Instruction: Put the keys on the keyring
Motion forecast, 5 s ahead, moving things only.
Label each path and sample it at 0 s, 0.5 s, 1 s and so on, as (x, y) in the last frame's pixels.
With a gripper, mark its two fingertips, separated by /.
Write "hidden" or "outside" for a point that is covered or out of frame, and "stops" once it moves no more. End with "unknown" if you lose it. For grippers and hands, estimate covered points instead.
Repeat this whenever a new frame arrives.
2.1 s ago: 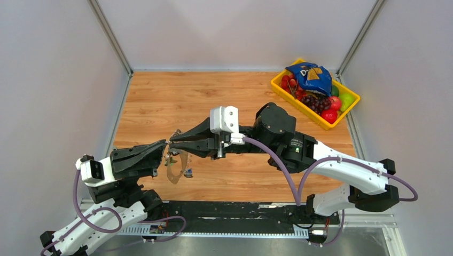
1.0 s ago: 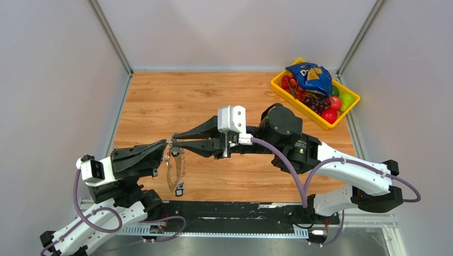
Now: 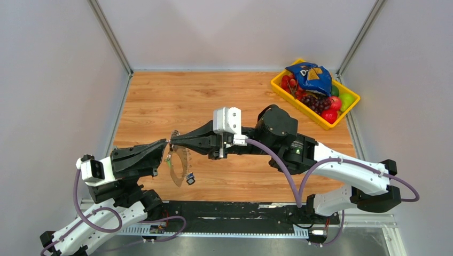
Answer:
robot's right gripper: (172, 140)/(172, 140) (181, 143)/(181, 143) (182, 144)/(182, 144) (182, 144)/(183, 137) (175, 140)/(175, 138) (173, 141)/(173, 141) (173, 142)/(174, 140) (174, 144)/(174, 139) (172, 145)/(173, 137) (172, 143)/(172, 139) (172, 143)/(172, 143)

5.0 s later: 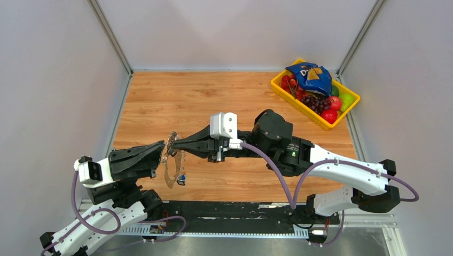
large metal keyring with tagged keys: (173, 161) (174, 162) (171, 163) (175, 163) (172, 163) (173, 164) (178, 165) (187, 170) (203, 175) (206, 181) (207, 187)
robot's left gripper: (163, 143)/(163, 143) (163, 143)/(163, 143) (161, 144)/(161, 144) (161, 145)/(161, 145) (161, 145)/(161, 145) (161, 145)/(161, 145) (161, 145)/(161, 145) (160, 146)/(162, 152) (182, 148)/(184, 161) (201, 164)/(202, 177) (204, 168)/(204, 180)
robot's right gripper: (172, 143)/(172, 143) (172, 146)/(172, 146) (170, 153)/(170, 147) (176, 151)/(176, 143) (172, 147)/(172, 139) (168, 149)/(168, 144) (168, 147)/(168, 147) (179, 152)/(179, 152) (204, 164)/(204, 164) (212, 180)/(212, 180) (207, 176)/(207, 176)

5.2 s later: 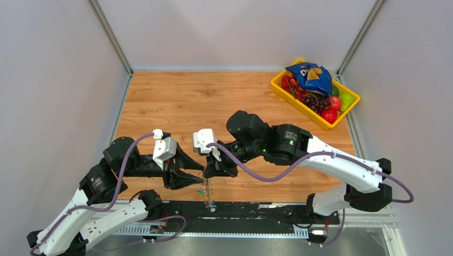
large metal keyring with tagged keys: (207, 190) (206, 187) (205, 186) (207, 188) (205, 184) (205, 185) (204, 183) (202, 179) (201, 175) (200, 169) (197, 168)
robot's left gripper: (204, 168)/(204, 180) (204, 170)/(204, 177) (204, 170)/(204, 176) (203, 170)/(203, 174) (203, 170)/(203, 174) (204, 171)/(204, 172) (203, 169)/(203, 169) (198, 164)/(198, 164) (193, 156)/(193, 156) (194, 152)/(194, 152) (193, 152)/(193, 152)
robot's right gripper: (205, 175)/(205, 175) (204, 175)/(204, 175) (204, 174)/(204, 174) (205, 174)/(205, 174) (205, 174)/(205, 174) (205, 174)/(205, 174) (205, 173)/(205, 171) (213, 169)/(212, 159) (204, 157)/(204, 151) (202, 157)/(202, 151) (198, 156)/(198, 150)

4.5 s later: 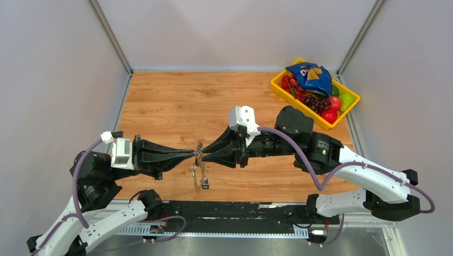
large metal keyring with tagged keys: (200, 168) (197, 168) (198, 170) (198, 170) (195, 172) (192, 173) (192, 173) (193, 175) (187, 172) (182, 169) (185, 168)
robot's left gripper: (194, 152)/(194, 152) (193, 152)/(193, 152) (191, 153)/(191, 153) (191, 153)/(191, 153) (191, 153)/(191, 153) (191, 156)/(191, 156) (189, 156)/(189, 156) (186, 154)/(186, 154) (181, 153)/(181, 153) (176, 153)/(176, 153) (177, 152)/(177, 152)
robot's right gripper: (202, 157)/(202, 151) (197, 155)/(197, 151) (196, 154)/(196, 154) (197, 155)/(197, 155) (197, 158)/(197, 158) (194, 162)/(194, 162) (195, 167)/(194, 162) (206, 158)/(205, 151) (193, 159)/(192, 153) (186, 161)/(186, 156) (183, 157)/(183, 152)

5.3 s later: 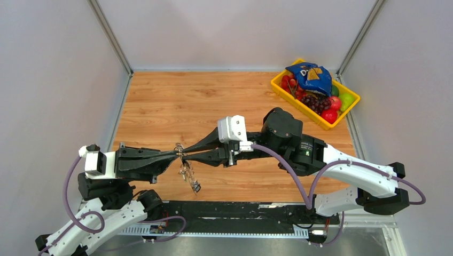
large metal keyring with tagged keys: (187, 168) (190, 168) (198, 168) (206, 167) (215, 170) (218, 177) (214, 170) (209, 151) (206, 133) (203, 129) (202, 127)
robot's left gripper: (177, 152)/(177, 152) (178, 152)/(178, 152) (179, 149)/(180, 156) (178, 148)/(180, 163) (182, 142)/(187, 157) (197, 144)/(202, 161) (189, 142)/(194, 161) (185, 136)/(193, 152) (192, 129)/(203, 145) (197, 123)/(210, 137) (206, 126)/(210, 130)
robot's right gripper: (182, 156)/(182, 151) (182, 156)/(182, 155) (185, 153)/(185, 153) (199, 152)/(199, 152) (216, 160)/(216, 160) (218, 167)/(218, 167) (215, 154)/(215, 154) (211, 131)/(211, 131) (209, 111)/(209, 111) (205, 108)/(205, 108) (204, 108)/(204, 108)

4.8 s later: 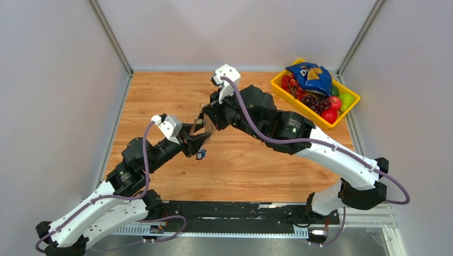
large metal keyring with tagged keys: (202, 129) (202, 124) (207, 126) (213, 130) (223, 132) (233, 130) (236, 133) (236, 140) stops
robot's left gripper: (204, 125)/(211, 132) (207, 127)/(210, 131) (207, 128)/(207, 128) (212, 127)/(212, 127) (221, 127)/(221, 127) (232, 125)/(232, 125) (238, 123)/(238, 123) (232, 132)/(235, 132) (226, 123)/(236, 125) (208, 103)/(226, 109) (190, 106)/(210, 114)
robot's right gripper: (204, 108)/(204, 108) (204, 108)/(204, 108) (206, 107)/(206, 107) (225, 108)/(227, 107) (248, 118)/(261, 113) (249, 135)/(261, 130) (250, 144)/(262, 139) (249, 145)/(262, 139) (245, 147)/(265, 137) (245, 141)/(266, 133) (246, 122)/(270, 118)

